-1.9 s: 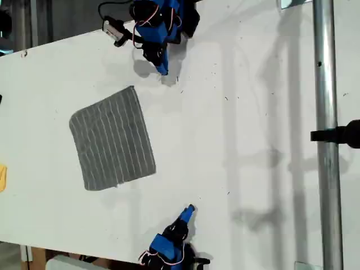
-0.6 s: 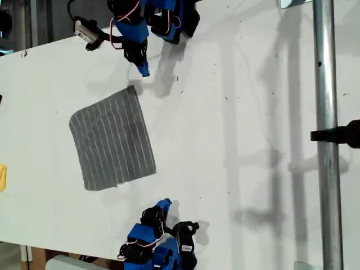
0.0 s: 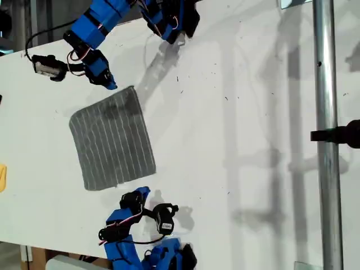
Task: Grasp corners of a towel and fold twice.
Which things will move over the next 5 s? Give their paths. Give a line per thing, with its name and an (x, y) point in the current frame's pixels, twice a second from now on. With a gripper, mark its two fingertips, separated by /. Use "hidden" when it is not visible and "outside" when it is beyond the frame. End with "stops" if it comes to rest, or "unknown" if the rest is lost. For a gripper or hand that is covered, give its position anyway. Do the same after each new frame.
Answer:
gray striped towel: (112, 140) (112, 140) (113, 140) (113, 139) (113, 139) (113, 139) (113, 139) (113, 139) (132, 138) (145, 138) (140, 141)
robot's left gripper: (146, 187)/(146, 187) (144, 182)/(144, 182) (144, 182)/(144, 182) (146, 182)/(146, 181) (144, 170)/(146, 158) (145, 163)/(148, 151) (147, 164)/(150, 154) (148, 167)/(148, 166) (152, 170)/(152, 169) (179, 180)/(179, 180) (146, 184)/(146, 184)
robot's right gripper: (113, 87)/(113, 85) (113, 88)/(111, 72) (129, 90)/(126, 77) (130, 92)/(130, 92) (130, 94)/(130, 94) (130, 94)/(130, 94) (130, 95)/(130, 94) (130, 96)/(130, 96) (140, 97)/(140, 97) (162, 90)/(162, 90) (129, 102)/(129, 102)

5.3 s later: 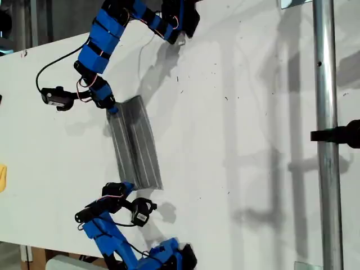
gray striped towel: (134, 145) (135, 144) (138, 144) (138, 144) (139, 141) (139, 141) (139, 141) (139, 141) (143, 128) (149, 108) (150, 104)
robot's left gripper: (132, 188)/(132, 188) (132, 188)/(132, 188) (145, 187)/(146, 183) (145, 194)/(146, 189) (138, 206)/(137, 197) (159, 217)/(158, 213) (176, 210)/(176, 210) (178, 209)/(178, 209) (178, 209)/(178, 209) (178, 207)/(178, 207) (181, 207)/(181, 206)
robot's right gripper: (114, 109)/(113, 109) (119, 107)/(119, 107) (131, 103)/(131, 103) (138, 104)/(135, 94) (121, 82)/(119, 63) (129, 62)/(135, 40) (126, 74)/(130, 53) (133, 97)/(135, 80) (135, 99)/(135, 99) (132, 74)/(132, 73) (126, 115)/(128, 100)

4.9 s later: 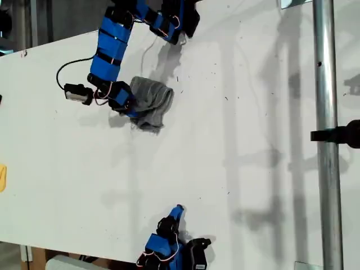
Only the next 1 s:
robot's right gripper: (134, 110)/(135, 103) (115, 92)/(116, 88) (156, 73)/(158, 70)

